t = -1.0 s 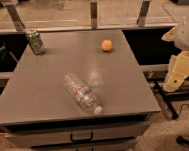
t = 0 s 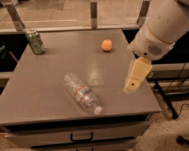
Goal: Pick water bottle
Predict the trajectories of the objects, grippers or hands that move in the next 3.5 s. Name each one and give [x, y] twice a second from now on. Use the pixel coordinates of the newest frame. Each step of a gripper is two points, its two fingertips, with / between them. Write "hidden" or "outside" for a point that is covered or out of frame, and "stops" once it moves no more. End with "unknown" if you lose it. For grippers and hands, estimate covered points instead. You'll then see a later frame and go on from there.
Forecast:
clear plastic water bottle: [82, 93] [82, 93] [82, 93] [82, 93] [80, 94] [80, 87] [84, 70] [88, 56]
robot gripper: [128, 92]/[128, 47] [101, 96]/[107, 55] [85, 100]/[97, 63] [70, 104]/[86, 70] [67, 102]/[79, 84] [69, 93]/[77, 82] [75, 75]/[82, 65] [80, 60]/[86, 50]

